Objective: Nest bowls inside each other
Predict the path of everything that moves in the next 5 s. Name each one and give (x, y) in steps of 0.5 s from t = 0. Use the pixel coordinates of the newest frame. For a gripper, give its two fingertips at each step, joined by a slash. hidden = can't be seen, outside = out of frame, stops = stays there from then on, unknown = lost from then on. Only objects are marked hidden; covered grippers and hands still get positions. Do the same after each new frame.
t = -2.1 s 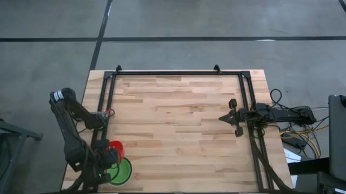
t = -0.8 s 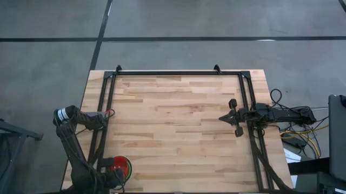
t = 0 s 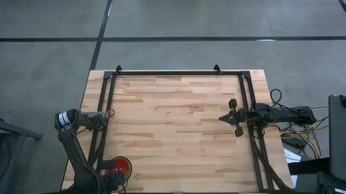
left gripper: (119, 180)/(118, 182) (119, 178)/(118, 182) (119, 175)/(117, 181) (121, 169)/(119, 175) (130, 159)/(129, 165) (140, 153)/(139, 156) (153, 143)/(152, 144) (169, 123)/(169, 124) (175, 113)/(175, 114) (167, 113)/(167, 114) (158, 114)/(158, 115)

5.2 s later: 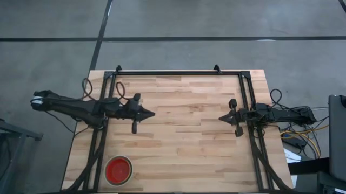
left gripper: (155, 114)/(155, 115) (147, 114)/(147, 115) (142, 115)/(142, 116) (139, 115)/(139, 116) (139, 117)/(139, 118) stops

